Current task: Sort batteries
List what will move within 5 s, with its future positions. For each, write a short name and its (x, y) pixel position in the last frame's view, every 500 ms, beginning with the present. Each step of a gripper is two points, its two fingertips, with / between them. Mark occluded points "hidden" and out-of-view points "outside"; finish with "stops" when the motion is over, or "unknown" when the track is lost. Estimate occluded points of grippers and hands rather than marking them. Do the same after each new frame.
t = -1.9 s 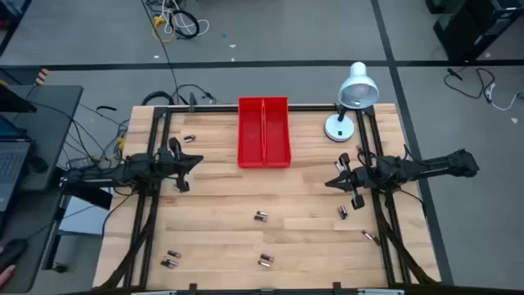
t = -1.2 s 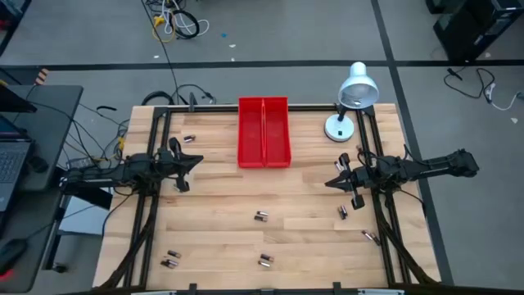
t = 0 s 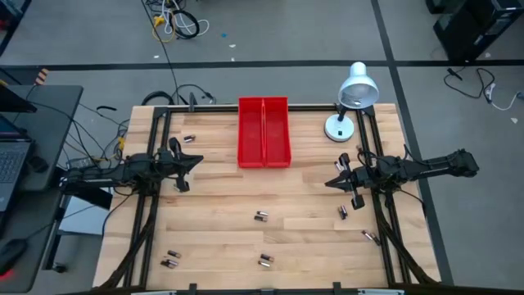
robot's left gripper: (204, 158)/(204, 158) (203, 158)/(203, 158) (202, 155)/(202, 155) (198, 143)/(199, 146) (193, 133)/(200, 137) (201, 131)/(209, 134) (197, 128)/(205, 131) (186, 135)/(196, 136) (180, 133)/(192, 131) (190, 127)/(203, 130) (188, 133)/(199, 138)
robot's right gripper: (326, 185)/(326, 185) (328, 169)/(328, 168) (337, 159)/(337, 159) (329, 143)/(329, 143) (327, 141)/(327, 141) (321, 141)/(322, 140) (325, 131)/(328, 128) stops

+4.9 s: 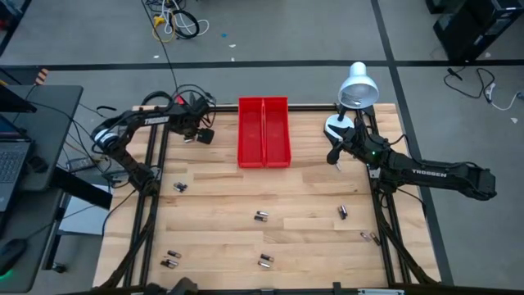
silver battery: (189, 140) (189, 141) (189, 142) (190, 143) (192, 147) stops
robot's left gripper: (188, 133)/(199, 137) (187, 133)/(197, 138) (186, 135)/(195, 139) (191, 137)/(198, 139) (191, 142)/(196, 143) (194, 140)/(196, 141) (194, 139)/(196, 140) (213, 119)/(215, 120) (241, 105)/(243, 107) (255, 110)/(257, 111) (254, 110)/(258, 114)

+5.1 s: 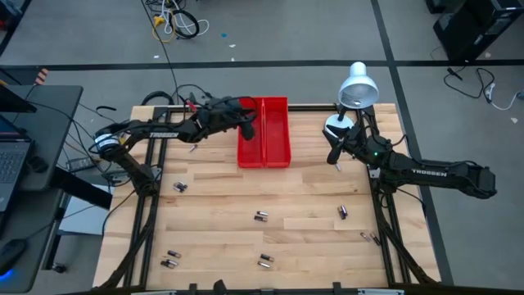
robot's left gripper: (254, 110)/(258, 114) (242, 119)/(246, 124) (200, 163)/(206, 166) (182, 177)/(195, 180) (176, 181)/(190, 187) (173, 180)/(185, 188) (172, 184)/(183, 192) (173, 185)/(185, 193) (183, 185)/(195, 193) (193, 178)/(200, 189) (186, 187)/(190, 196)

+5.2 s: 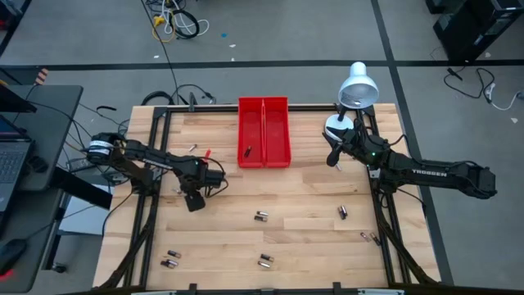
robot's left gripper: (188, 189)/(190, 197) (188, 191)/(190, 198) (200, 192)/(200, 194) (226, 163)/(227, 165) (251, 129)/(253, 131) (245, 128)/(251, 135) (203, 180)/(209, 187) (204, 228)/(213, 232) (182, 245)/(192, 248) (180, 247)/(185, 256) (175, 250)/(178, 260)

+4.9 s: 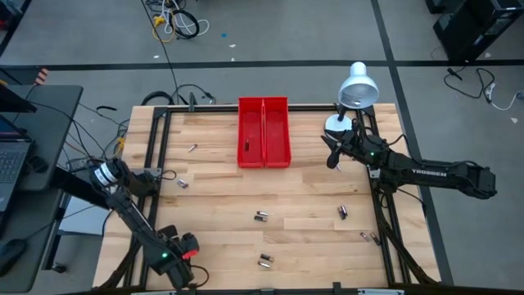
robot's left gripper: (177, 251)/(180, 261) (174, 246)/(176, 255) (180, 246)/(181, 250) (199, 225)/(201, 228) (217, 183)/(219, 185) (233, 148)/(235, 149) (248, 135)/(250, 136) (247, 132)/(254, 137) (212, 180)/(219, 185) (190, 237)/(198, 241) (174, 261)/(181, 266)
robot's right gripper: (321, 136)/(324, 131) (321, 137)/(324, 132) (321, 137)/(324, 132) (321, 137)/(324, 132) (321, 137)/(324, 132) (321, 137)/(324, 132) (321, 137)/(324, 133) (321, 137)/(324, 132) (321, 137)/(324, 132) (318, 143)/(320, 139) (315, 149)/(317, 145)

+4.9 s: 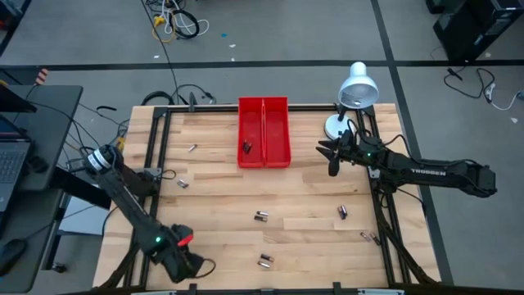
silver battery: hidden hidden hidden (180, 233) (185, 216) (190, 201) (195, 187) (199, 173) (202, 161) (206, 149) (210, 138)
robot's left gripper: (177, 258)/(185, 262) (166, 265)/(170, 273) (161, 258)/(165, 267) (165, 262)/(167, 264) (185, 239)/(186, 241) (211, 181)/(213, 182) (233, 134)/(235, 136) (239, 121)/(241, 123) (240, 121)/(245, 124) (231, 119)/(237, 122) (210, 118)/(215, 119)
robot's right gripper: (316, 148)/(318, 144) (314, 154)/(316, 149) (312, 156)/(314, 152) stops

